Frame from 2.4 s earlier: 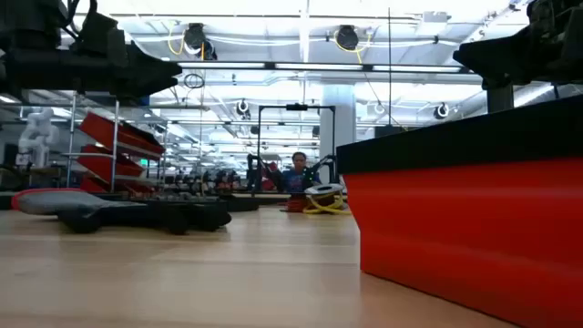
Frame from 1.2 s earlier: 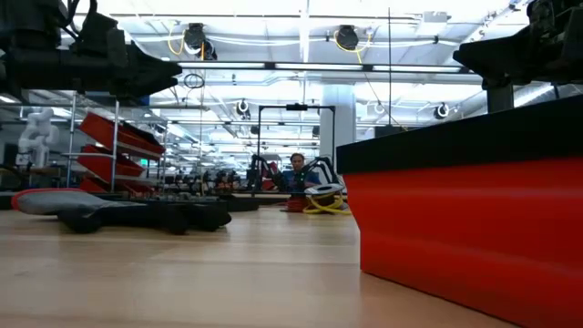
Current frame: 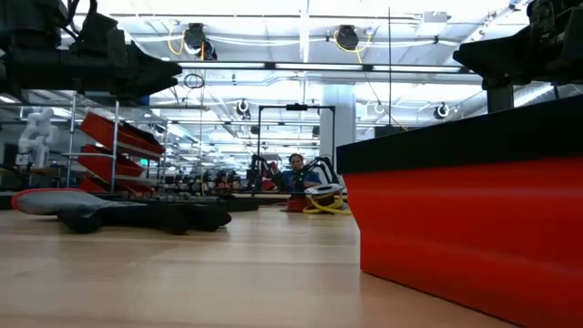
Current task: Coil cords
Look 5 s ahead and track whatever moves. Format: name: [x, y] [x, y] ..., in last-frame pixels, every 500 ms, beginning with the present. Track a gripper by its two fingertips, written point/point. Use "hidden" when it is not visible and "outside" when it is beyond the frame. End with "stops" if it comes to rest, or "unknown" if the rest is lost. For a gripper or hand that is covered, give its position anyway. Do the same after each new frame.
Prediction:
robot's left gripper: [180, 83]/[184, 72] [180, 83]/[183, 73] [180, 83]/[183, 73] [180, 83]/[184, 72] [180, 83]/[183, 73] [180, 83]/[183, 72] [180, 78]/[183, 67] [184, 75]/[182, 60] outside outside [198, 84]/[197, 69]

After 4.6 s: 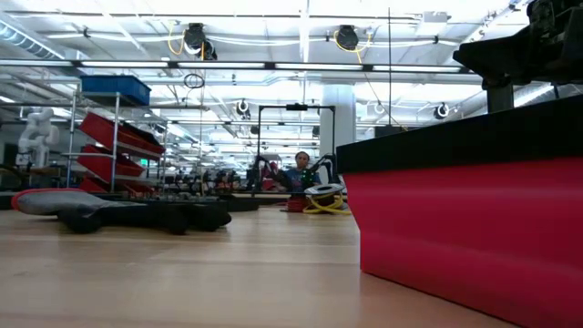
robot's left gripper: outside [215, 88]/[213, 72] outside [190, 33]/[190, 26] [217, 115]/[214, 104] outside outside [216, 53]/[210, 42] [231, 118]/[225, 114] [283, 167]/[286, 170] [282, 175]/[284, 183]
robot's right gripper: [460, 50]/[454, 54] [460, 50]/[454, 54] [460, 50]/[454, 54] [460, 50]/[454, 54] [460, 50]/[454, 54] [460, 50]/[454, 54] [465, 23]/[459, 32] outside outside [379, 57]/[379, 56] [358, 122]/[359, 124]

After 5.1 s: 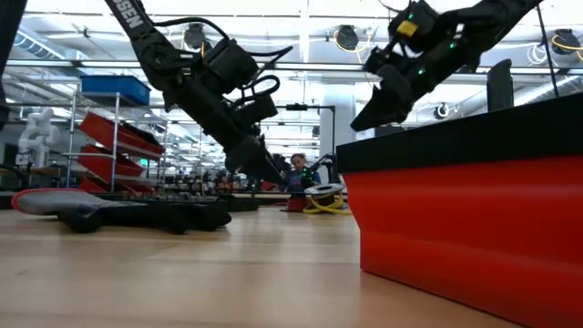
black spool of red wire: [296, 204] [296, 204] [295, 184] [293, 150] [291, 116] [272, 113] [276, 105] [281, 101] [290, 91] [297, 89] [301, 94]
robot's left gripper: [282, 173]/[283, 183] [293, 182]/[288, 195] [307, 199]/[304, 211] [298, 184]/[297, 187] [293, 107]/[292, 108] [270, 106]/[269, 106] [279, 98]/[279, 98] [281, 95]/[281, 94] [290, 83]/[289, 82] [299, 87]/[299, 86] [308, 75]/[309, 71]
robot's right gripper: [352, 127]/[354, 130] [331, 131]/[334, 135] [330, 136]/[332, 140] [332, 139]/[334, 143] [332, 132]/[331, 136] [320, 117]/[318, 119] [313, 105]/[311, 108] [309, 105]/[309, 104] [309, 104]/[309, 101] [310, 107]/[310, 107] [311, 108]/[311, 108]

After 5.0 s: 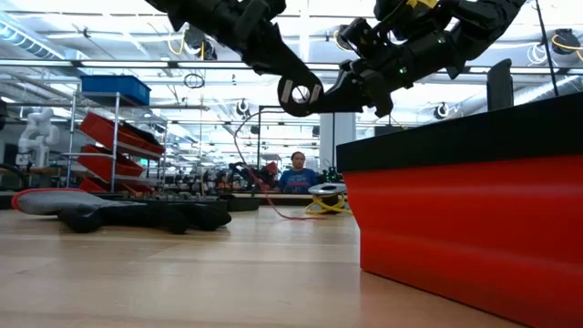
black spool of red wire: [301, 94] [301, 94] [301, 95] [301, 96] [301, 97] [301, 97] [296, 100] [293, 99] [296, 90] [303, 78] [311, 79]
robot's left gripper: [308, 75]/[309, 71] [308, 74]/[309, 70] [315, 80]/[316, 78] [315, 80]/[316, 77] [314, 82]/[314, 82] [313, 84]/[313, 83] [304, 87]/[304, 87] [296, 92]/[296, 92] [309, 77]/[309, 77] [312, 34]/[312, 34] [315, 45]/[315, 45]
robot's right gripper: [311, 108]/[311, 108] [311, 109]/[311, 109] [311, 109]/[311, 109] [311, 109]/[311, 109] [311, 110]/[311, 110] [312, 110]/[312, 110] [342, 100]/[341, 98] [365, 107]/[365, 108] stops

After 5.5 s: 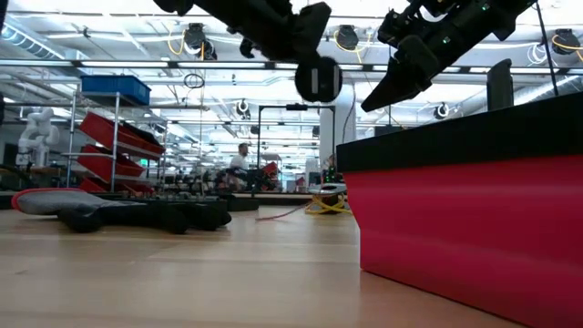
black spool of red wire: [319, 79] [322, 82] [321, 91] [320, 97] [317, 102] [314, 107] [313, 110] [312, 112] [312, 114] [327, 82] [312, 78]
robot's left gripper: [323, 60]/[323, 60] [325, 65]/[325, 65] [326, 76]/[326, 76] [325, 82]/[325, 82] [326, 84]/[326, 84] [325, 85]/[325, 85] [323, 91]/[323, 91] [320, 97]/[320, 97] [319, 97]/[319, 97] [327, 70]/[327, 70] [319, 53]/[319, 53]
robot's right gripper: [364, 107]/[365, 108] [364, 107]/[365, 108] [361, 102]/[362, 105] [370, 114]/[371, 116] [363, 104]/[364, 105] [357, 117]/[357, 117] [358, 117]/[358, 117] [359, 118]/[359, 119] [355, 113]/[355, 113] [330, 79]/[330, 79] [374, 103]/[374, 103]

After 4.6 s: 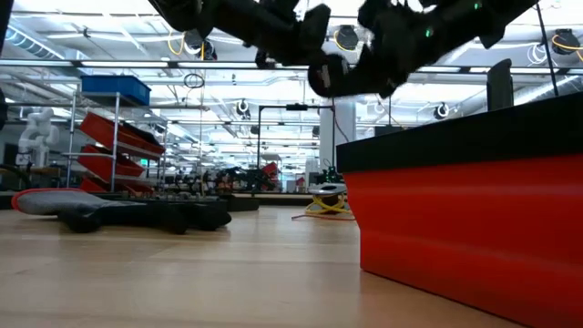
black spool of red wire: [331, 76] [308, 82] [303, 78] [313, 52] [304, 46] [311, 36] [316, 31] [321, 26] [324, 24] [314, 41] [298, 67]
robot's left gripper: [332, 59]/[332, 59] [313, 57]/[313, 57] [308, 63]/[308, 63] [318, 38]/[318, 38] [311, 31]/[311, 31] [316, 19]/[316, 19] [323, 9]/[323, 9] [327, 12]/[327, 12] [329, 5]/[329, 5] [318, 35]/[318, 35] [311, 41]/[311, 41]
robot's right gripper: [331, 99]/[331, 99] [369, 79]/[369, 79] [341, 32]/[341, 32] [381, 106]/[381, 106] [397, 95]/[398, 95] [367, 47]/[368, 55] [344, 56]/[346, 65] [329, 64]/[332, 73] [329, 62]/[331, 70] [333, 77]/[334, 77] [310, 44]/[310, 44]

